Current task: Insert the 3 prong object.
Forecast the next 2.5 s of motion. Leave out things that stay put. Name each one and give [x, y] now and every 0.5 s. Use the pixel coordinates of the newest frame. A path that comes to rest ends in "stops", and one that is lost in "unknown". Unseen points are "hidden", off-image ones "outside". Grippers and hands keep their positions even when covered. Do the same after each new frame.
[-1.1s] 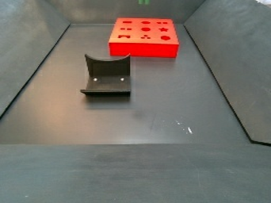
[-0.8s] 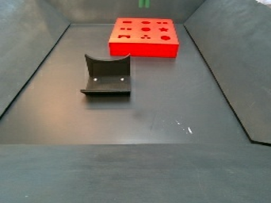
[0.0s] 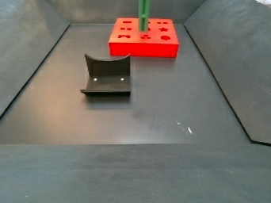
green three-prong peg: [144, 14] [147, 17] [144, 17] [146, 18] [148, 19] [149, 19]

